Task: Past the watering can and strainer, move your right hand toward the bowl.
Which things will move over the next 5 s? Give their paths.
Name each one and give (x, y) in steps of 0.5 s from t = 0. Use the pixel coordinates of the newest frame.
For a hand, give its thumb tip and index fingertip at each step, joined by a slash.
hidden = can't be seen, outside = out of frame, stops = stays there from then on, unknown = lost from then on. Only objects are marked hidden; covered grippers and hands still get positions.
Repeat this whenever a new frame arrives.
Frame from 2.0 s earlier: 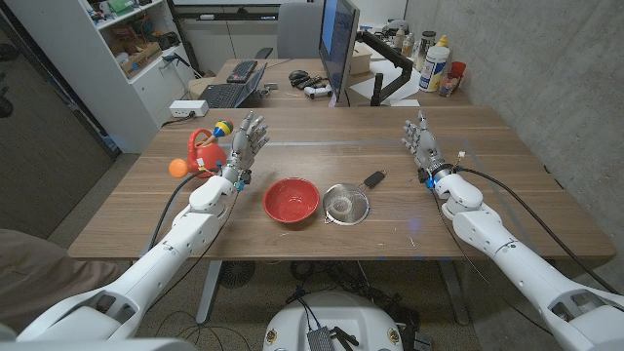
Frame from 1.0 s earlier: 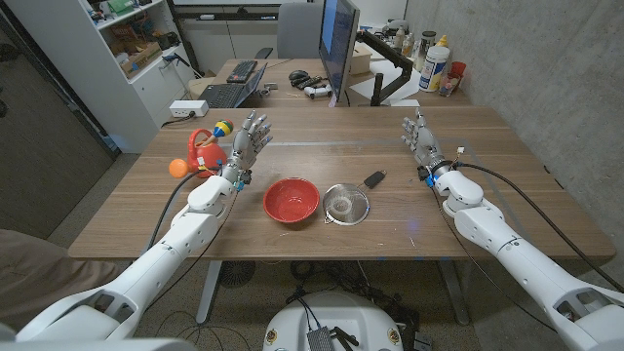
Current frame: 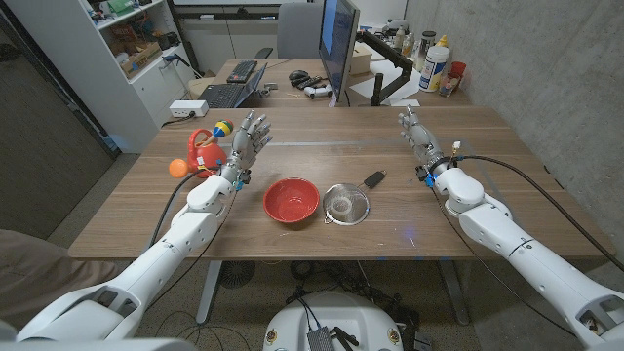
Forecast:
left robot hand: (253, 110)/(264, 115) (251, 110)/(262, 115) (249, 109)/(262, 115) (248, 110)/(258, 114) (246, 110)/(253, 113) (244, 110)/(252, 114) (243, 110)/(252, 114) (243, 109)/(252, 113) (245, 109)/(253, 112) (247, 108)/(254, 112) (249, 110)/(257, 114)
right robot hand: (408, 107)/(400, 115) (401, 104)/(397, 111) (395, 104)/(394, 108) (390, 105)/(391, 105) (384, 107)/(387, 104) (378, 108)/(384, 103) (371, 110)/(379, 103) (363, 113)/(373, 104) (352, 118)/(363, 105) (344, 123)/(356, 106) (340, 129)/(351, 109)

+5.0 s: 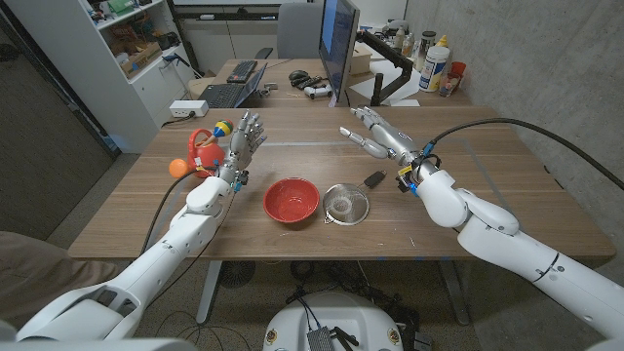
curled paper poster: hidden hidden hidden hidden hidden hidden hidden (152, 79) (192, 42) (193, 76) (195, 78)
dark wooden door: (39, 132) (39, 132) (42, 128) (45, 125) (49, 122) (52, 121) stops
left robot hand: (249, 110)/(257, 114) (250, 111)/(258, 116) (250, 112)/(259, 116) (251, 112)/(260, 117) (252, 113)/(261, 117) (253, 114)/(263, 118) (254, 115)/(265, 119) (257, 117)/(268, 121) (256, 119)/(268, 123) (252, 121)/(264, 124) (251, 122)/(263, 125)
right robot hand: (340, 129)/(351, 109) (336, 133)/(347, 110) (329, 140)/(340, 116) (321, 148)/(332, 121) (314, 156)/(325, 127) (309, 163)/(318, 134) (305, 169)/(313, 139) (305, 173)/(312, 144) (302, 178)/(309, 150) (297, 184)/(301, 155) (297, 188)/(300, 158)
human hand: outside outside outside outside outside outside outside (135, 37)/(133, 40) (164, 31)/(161, 35) (176, 73)/(173, 77) (181, 71)/(178, 77)

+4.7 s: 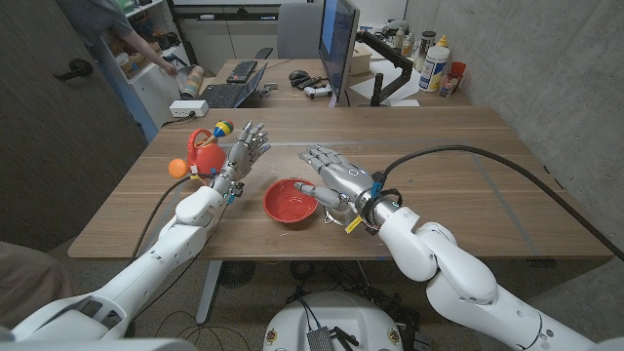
left robot hand: (250, 121)/(262, 125) (252, 122)/(264, 125) (251, 123)/(262, 124) (246, 122)/(257, 123) (241, 121)/(252, 121) stops
right robot hand: (294, 184)/(299, 155) (298, 191)/(301, 161) (300, 195)/(303, 164) (300, 196)/(303, 164) (300, 196)/(304, 165) (297, 195)/(301, 164) (291, 193)/(297, 164) (285, 192)/(293, 163) (282, 196)/(290, 167) (282, 199)/(290, 171) (281, 202)/(288, 175)
human hand: (176, 72)/(174, 77) (184, 71)/(182, 76) (189, 71)/(188, 77) (189, 72)/(188, 79) (190, 73)/(189, 81) (191, 74)/(190, 82) (192, 74)/(190, 83) (193, 75)/(191, 83) (190, 75)/(188, 83) (187, 77)/(184, 84) (184, 79)/(181, 86)

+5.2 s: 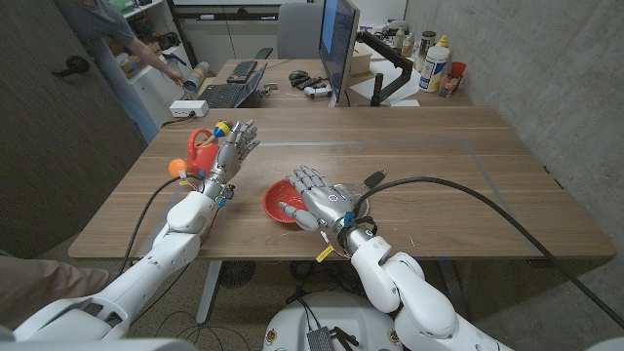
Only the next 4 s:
right robot hand: (280, 204)/(286, 177) (276, 209)/(282, 182) (271, 214)/(277, 188) (267, 218)/(271, 195) (268, 222)/(273, 199) (272, 224)/(276, 202) (272, 226)/(275, 204) stops
human hand: (183, 79)/(180, 86) (182, 80)/(179, 87) (181, 81)/(178, 88) (184, 83)/(182, 91) (183, 82)/(180, 89) (145, 91)/(151, 96) outside outside outside

